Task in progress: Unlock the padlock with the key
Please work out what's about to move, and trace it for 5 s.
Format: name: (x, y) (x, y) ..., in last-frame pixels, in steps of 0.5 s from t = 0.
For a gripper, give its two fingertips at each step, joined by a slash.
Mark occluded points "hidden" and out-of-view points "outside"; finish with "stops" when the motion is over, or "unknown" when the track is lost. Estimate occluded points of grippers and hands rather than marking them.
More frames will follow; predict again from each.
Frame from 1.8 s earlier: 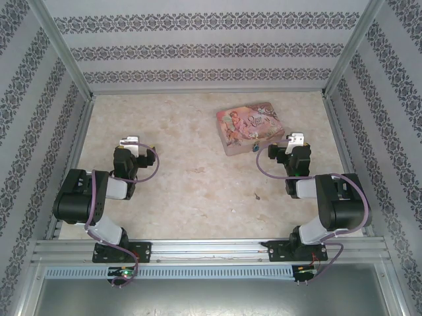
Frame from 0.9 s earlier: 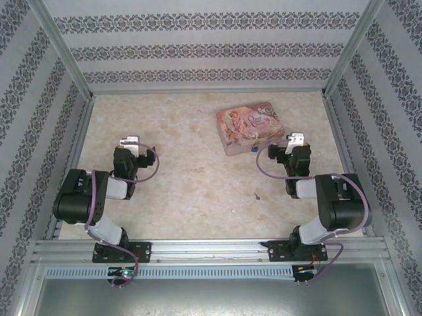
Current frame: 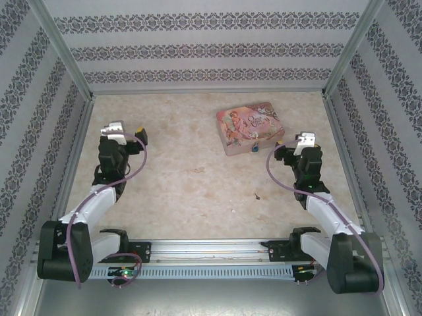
pink illustrated box: (251, 128) (251, 128) (251, 128) (250, 128) (247, 128) (239, 132) (228, 139) (221, 147) stops
small blue padlock: (255, 148) (255, 148) (255, 148) (254, 148) (251, 149) (240, 153) (225, 161) (214, 167) stops
robot's left gripper: (115, 132)/(139, 129) (141, 142)/(159, 134) (183, 142)/(199, 135) (211, 136)/(226, 129) (220, 140)/(235, 133) (213, 141)/(228, 133) (198, 146)/(214, 138) (189, 145)/(205, 136) (178, 137)/(195, 129) (168, 146)/(185, 139) (164, 148)/(182, 142)
robot's right gripper: (282, 142)/(307, 144) (275, 129)/(295, 134) (276, 120)/(290, 131) (271, 120)/(285, 130) (263, 118)/(277, 127) (256, 125)/(270, 132) (241, 143)/(256, 148) (230, 157)/(245, 161) (246, 162)/(265, 167) (255, 191)/(269, 197) (253, 195)/(262, 199)

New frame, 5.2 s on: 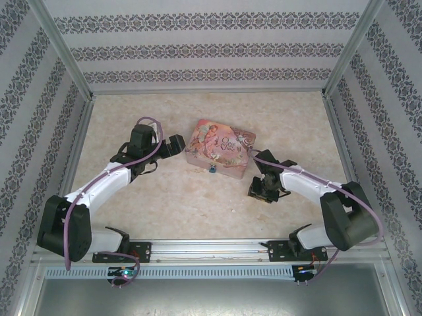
small metal key: hidden hidden hidden hidden (243, 169) (242, 166) (242, 164) (240, 163) (237, 160) (232, 154) (228, 149)
robot's left gripper: (163, 148)/(182, 142) (163, 148)/(181, 143) (160, 147)/(179, 141) (163, 146)/(180, 140) (202, 154)/(215, 151) (229, 160)/(240, 159) (235, 159)/(243, 158) (240, 159)/(241, 159) (231, 145)/(231, 145) (229, 142)/(229, 142) (231, 141)/(231, 141)
robot's right gripper: (252, 196)/(260, 199) (255, 197)/(260, 199) (257, 197)/(257, 197) (250, 188)/(250, 188) (243, 168)/(243, 168) (243, 165)/(243, 165) (243, 165)/(243, 165) (242, 165)/(242, 165) (249, 152)/(252, 156) (234, 149)/(235, 150) (228, 150)/(228, 151)

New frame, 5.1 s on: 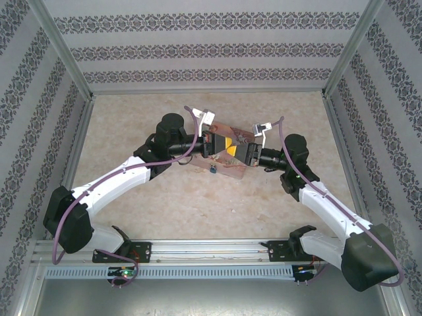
small metal key: (227, 148) (224, 150) (224, 151) (225, 154) (227, 157) stops
robot's left gripper: (231, 141)/(231, 141) (228, 142)/(228, 142) (204, 136)/(209, 138) (180, 161)/(195, 164) (180, 168)/(195, 172) (187, 170)/(201, 174) (195, 167)/(207, 171) (199, 167)/(210, 171) (203, 168)/(214, 171) (208, 168)/(217, 171) (209, 167)/(218, 170)
robot's right gripper: (228, 150)/(228, 150) (227, 151)/(227, 151) (226, 154)/(226, 154) (229, 161)/(229, 161) stops

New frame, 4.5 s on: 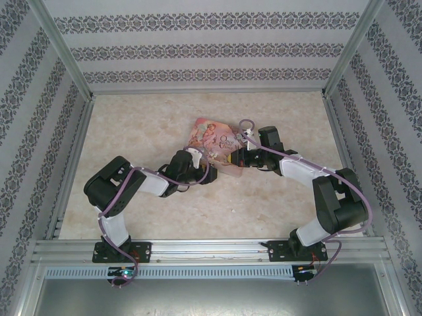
pink illustrated box: (219, 147) (220, 147) (220, 146) (221, 146) (222, 146) (224, 147) (226, 146) (227, 145) stops
small metal key: (227, 157) (227, 157) (227, 157) (227, 156) (227, 156) (231, 164) (231, 175) (234, 177) (233, 173) (234, 169) (233, 169)
robot's left gripper: (208, 168)/(217, 171) (209, 167)/(218, 170) (211, 166)/(218, 168) (213, 166)/(217, 167) (214, 165)/(218, 166) (216, 167)/(219, 167) (220, 167)/(223, 167) (223, 166)/(225, 165) (226, 164)/(228, 163) stops
robot's right gripper: (229, 159)/(229, 159) (229, 159)/(229, 159) (229, 158)/(229, 158) (229, 159)/(229, 159) (230, 154)/(230, 154) (234, 166)/(234, 166) (233, 179)/(233, 179) (235, 179)/(235, 179) (233, 176)/(233, 176) (235, 172)/(235, 172) (234, 172)/(234, 172)

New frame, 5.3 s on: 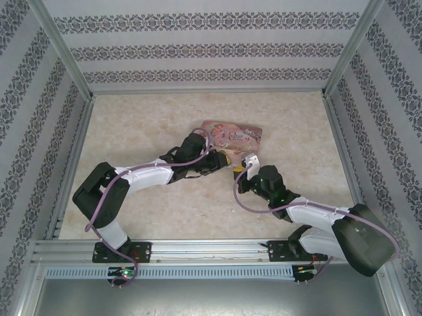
pink illustrated box: (229, 144) (229, 144) (225, 142) (221, 140) (219, 139) (217, 140) (216, 141) stops
small blue padlock: (229, 163) (229, 163) (227, 160) (224, 157) (222, 158) (220, 161) (219, 165) (217, 167) (216, 167) (214, 167) (213, 168)
small metal key: (232, 167) (231, 166) (228, 162) (225, 159) (223, 160) (222, 164) (221, 168) (221, 169) (220, 169) (218, 171) (216, 172)
robot's left gripper: (226, 164)/(228, 163) (226, 164)/(228, 163) (225, 163)/(227, 162) (222, 159)/(224, 157) (219, 158)/(221, 157) (216, 164)/(219, 163) (215, 170)/(220, 167) (210, 172)/(218, 168) (195, 168)/(203, 165) (191, 170)/(197, 166) (196, 168)/(201, 163)
robot's right gripper: (234, 170)/(234, 170) (233, 169)/(233, 169) (231, 168)/(231, 168) (226, 161)/(226, 161) (223, 160)/(223, 160) (221, 167)/(221, 167) (221, 171)/(221, 171) (221, 170)/(221, 170) (221, 170)/(221, 170) (218, 172)/(218, 172) (216, 173)/(216, 173)

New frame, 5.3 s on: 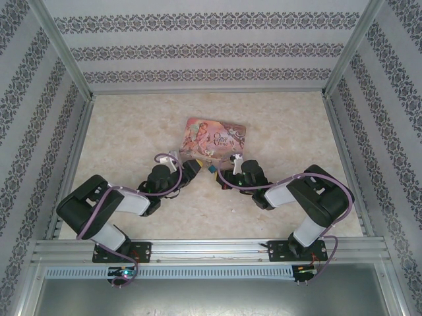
pink illustrated box: (213, 142) (211, 144) (211, 144) (210, 144) (211, 144) (212, 143) (211, 145) (208, 148) stops
small blue padlock: (212, 169) (209, 169) (209, 169) (208, 169) (209, 168) (209, 166) (207, 167) (205, 170) stops
small metal key: (216, 172) (212, 172) (212, 172) (212, 172) (211, 172) (211, 171) (209, 172) (207, 174) stops
robot's left gripper: (197, 169)/(201, 163) (199, 172)/(203, 166) (202, 171)/(205, 166) (207, 170)/(209, 165) (208, 169)/(209, 166) (208, 166)/(208, 165) (206, 166)/(207, 165) (204, 169)/(204, 168) stops
robot's right gripper: (215, 174)/(215, 174) (213, 174)/(213, 174) (212, 173)/(212, 173) (211, 174)/(211, 174) (211, 174)/(211, 174) (211, 171)/(214, 171) (216, 167)/(223, 162) (216, 183)/(223, 167) (214, 185)/(215, 172) (209, 184)/(209, 175) (206, 180)/(206, 175)

